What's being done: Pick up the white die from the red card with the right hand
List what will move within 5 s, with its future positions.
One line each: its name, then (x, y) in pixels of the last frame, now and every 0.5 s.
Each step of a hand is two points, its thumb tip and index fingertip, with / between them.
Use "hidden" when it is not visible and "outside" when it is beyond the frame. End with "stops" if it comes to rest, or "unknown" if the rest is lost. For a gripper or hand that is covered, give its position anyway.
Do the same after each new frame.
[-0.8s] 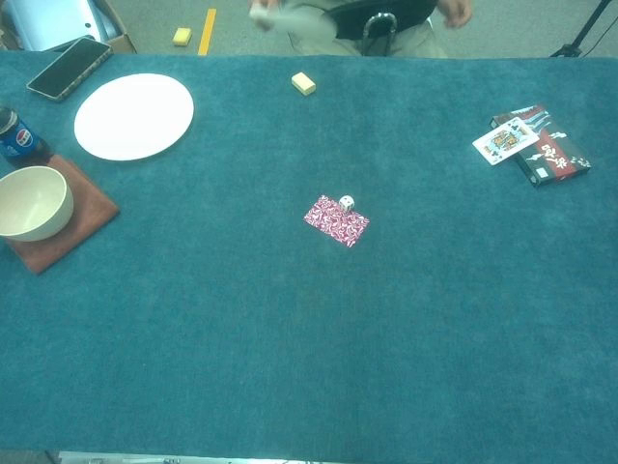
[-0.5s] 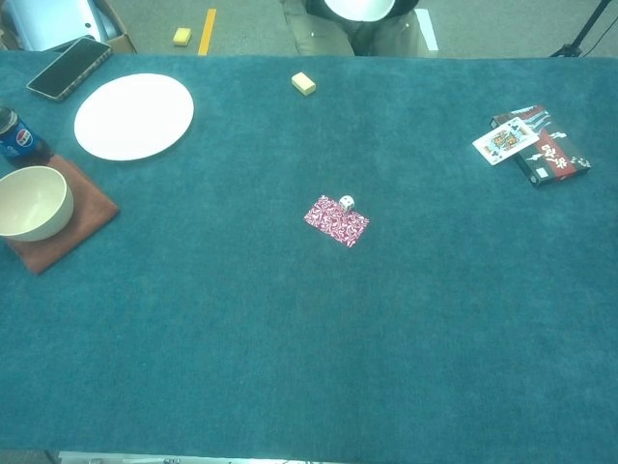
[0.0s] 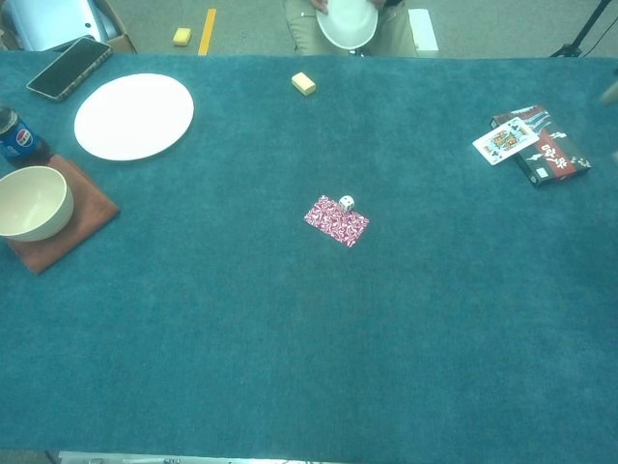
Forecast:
white die: (347, 203) (347, 203) (347, 203) (347, 203) (347, 203) (347, 197) (370, 177) (393, 146) (390, 145) (413, 158) (417, 154)
white and black robot hand: (615, 156)/(604, 102) (491, 167)/(478, 138) (412, 184)/(399, 158) (363, 201)/(352, 180) (348, 209)/(338, 191) (348, 205)/(340, 190) (371, 186)/(365, 171) (394, 154)/(386, 135) (387, 141)/(369, 101) (436, 141)/(410, 76) (493, 143)/(469, 76)

